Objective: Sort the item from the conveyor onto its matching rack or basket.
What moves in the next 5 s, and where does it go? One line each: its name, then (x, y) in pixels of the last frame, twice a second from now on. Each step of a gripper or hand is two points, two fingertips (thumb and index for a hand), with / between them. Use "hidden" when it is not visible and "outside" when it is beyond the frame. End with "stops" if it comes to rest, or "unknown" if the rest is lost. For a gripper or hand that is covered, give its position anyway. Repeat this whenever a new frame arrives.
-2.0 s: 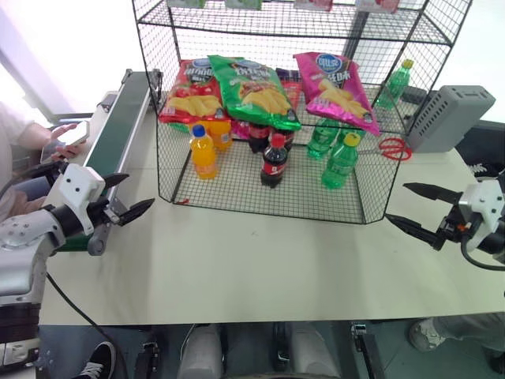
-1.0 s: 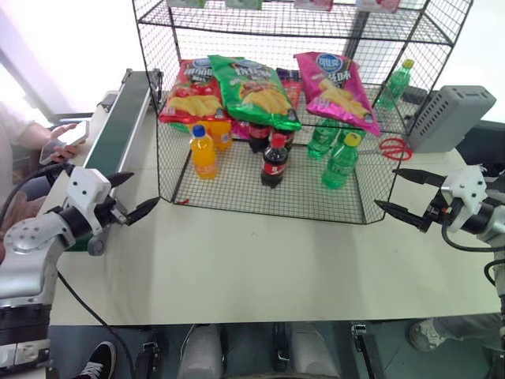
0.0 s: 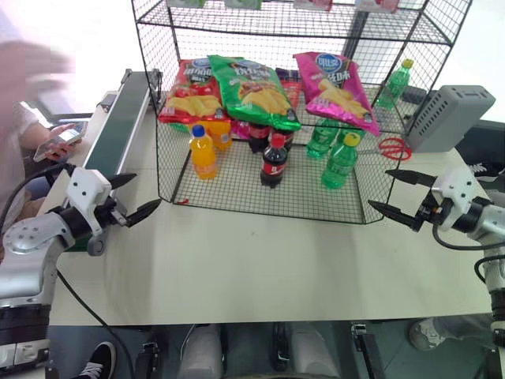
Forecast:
pink chip bag: (335, 90) (335, 90) (327, 96) (216, 60) (104, 23) (133, 83) (128, 96) (115, 116) (110, 134) (98, 159) (85, 187)
left gripper: (137, 174)/(163, 198) (138, 172)/(163, 198) (137, 170)/(163, 196) (139, 171)/(164, 197) (140, 171)/(164, 198) (139, 175)/(163, 202) (118, 182)/(144, 211) (71, 198)/(101, 232) (43, 206)/(65, 241) (41, 204)/(63, 238) (54, 202)/(74, 234)
right gripper: (384, 171)/(367, 201) (377, 172)/(361, 201) (376, 170)/(361, 199) (374, 169)/(358, 199) (371, 169)/(356, 199) (367, 168)/(352, 198) (344, 174)/(331, 205) (295, 187)/(288, 223) (272, 192)/(267, 230) (275, 188)/(271, 226) (277, 184)/(272, 222)
hand on the right: (63, 84)/(69, 58) (309, 66)/(316, 51) (310, 66)/(317, 60) (195, 43)/(201, 33) (80, 20)/(85, 6) (147, 90)/(146, 75) (118, 124)/(115, 116) (39, 201)/(37, 213) (41, 199)/(33, 213) stops

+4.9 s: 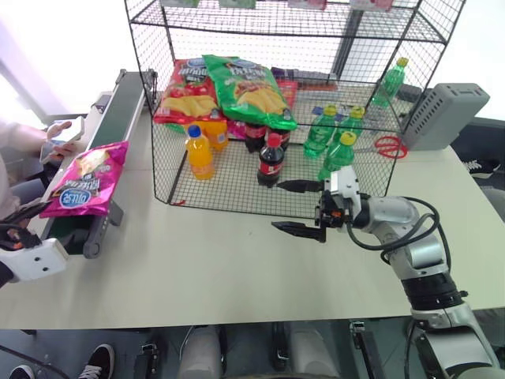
pink chip bag: (87, 181) (79, 212) (122, 212) (166, 213) (207, 208) (229, 201) (242, 194) (307, 179) (354, 125) (349, 97) (341, 81)
left gripper: (51, 202)/(74, 235) (62, 203)/(71, 230) (107, 206)/(110, 223) (152, 210)/(149, 217) (193, 206)/(187, 208) (212, 199)/(207, 201) (219, 198)/(214, 198) (211, 188)/(218, 208) (219, 173)/(233, 201) (223, 171)/(239, 201) (228, 168)/(246, 199)
right gripper: (276, 185)/(271, 223) (282, 180)/(275, 218) (282, 196)/(281, 228) (282, 211)/(288, 239) (283, 217)/(292, 239) (285, 220)/(286, 240) (282, 220)/(278, 232) (327, 209)/(322, 211) (371, 147)/(367, 153) (375, 110)/(370, 116) (370, 90)/(352, 108)
hand on the right: (38, 201)/(30, 215) (37, 201)/(28, 216) outside outside (45, 197)/(38, 213) (45, 197)/(38, 213) (45, 197)/(38, 213) (47, 196)/(39, 211) (47, 196)/(39, 211) (41, 199)/(33, 215) (38, 201)/(30, 216)

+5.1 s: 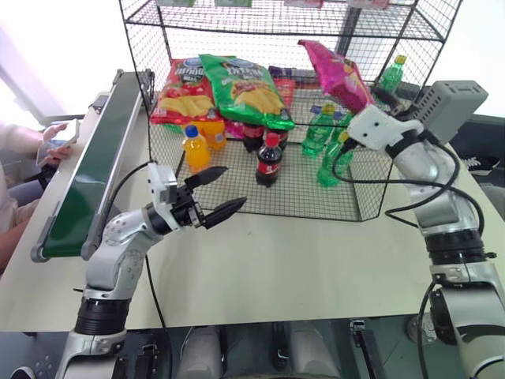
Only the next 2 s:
pink chip bag: (339, 77) (339, 81) (330, 93) (335, 84) (342, 85)
right gripper: (369, 87)/(347, 107) (370, 72)/(335, 113) (357, 81)/(324, 121) (339, 109)/(335, 115) (357, 96)/(338, 118)

